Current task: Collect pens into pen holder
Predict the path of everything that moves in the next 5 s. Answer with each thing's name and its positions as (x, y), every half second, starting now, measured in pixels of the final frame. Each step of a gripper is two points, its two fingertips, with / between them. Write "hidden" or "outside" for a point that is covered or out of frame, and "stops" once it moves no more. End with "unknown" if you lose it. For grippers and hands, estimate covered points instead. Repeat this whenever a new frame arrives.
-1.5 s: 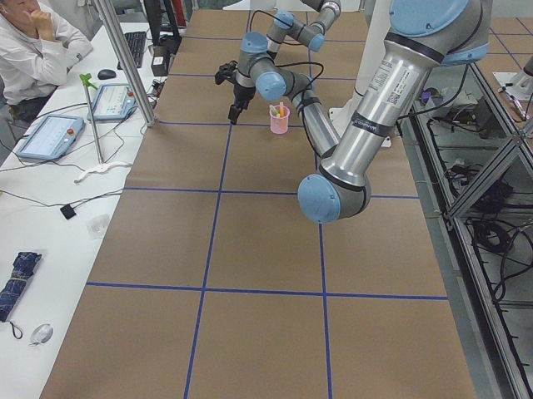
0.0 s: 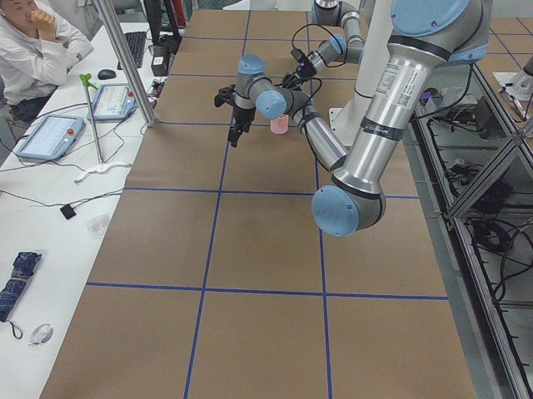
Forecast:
robot's left gripper: (234, 147)/(245, 134) (234, 147)/(245, 134) (234, 147)/(245, 134) (234, 147)/(245, 134) (234, 147)/(245, 134) (234, 147)/(245, 133) (234, 146)/(246, 133) (234, 147)/(245, 134) (237, 155)/(247, 141) (237, 175)/(247, 160) (236, 215)/(245, 195)
robot's right gripper: (278, 98)/(277, 96) (278, 101)/(276, 99) (273, 101)/(272, 99) (272, 102)/(271, 100) (272, 103)/(271, 101) (274, 106)/(270, 98) (277, 104)/(270, 93) (262, 95)/(255, 87) (238, 72)/(237, 64) (233, 40)/(231, 30) (244, 19)/(240, 10)

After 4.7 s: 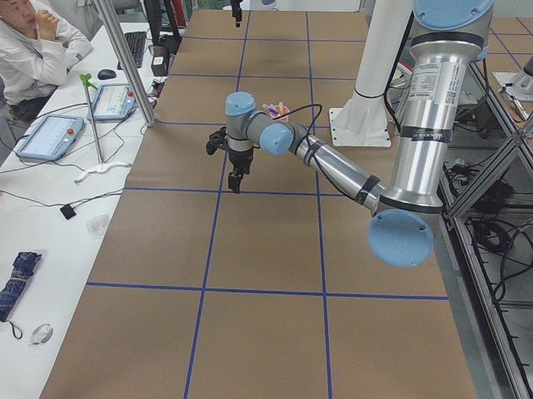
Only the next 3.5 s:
robot's left gripper: (236, 192)/(246, 175) (235, 240)/(245, 217) (244, 290)/(253, 261) (264, 296)/(272, 266) stops
robot's right gripper: (237, 29)/(234, 19) (250, 13)/(245, 4) (257, 6)/outside (258, 7)/outside (260, 6)/outside stops

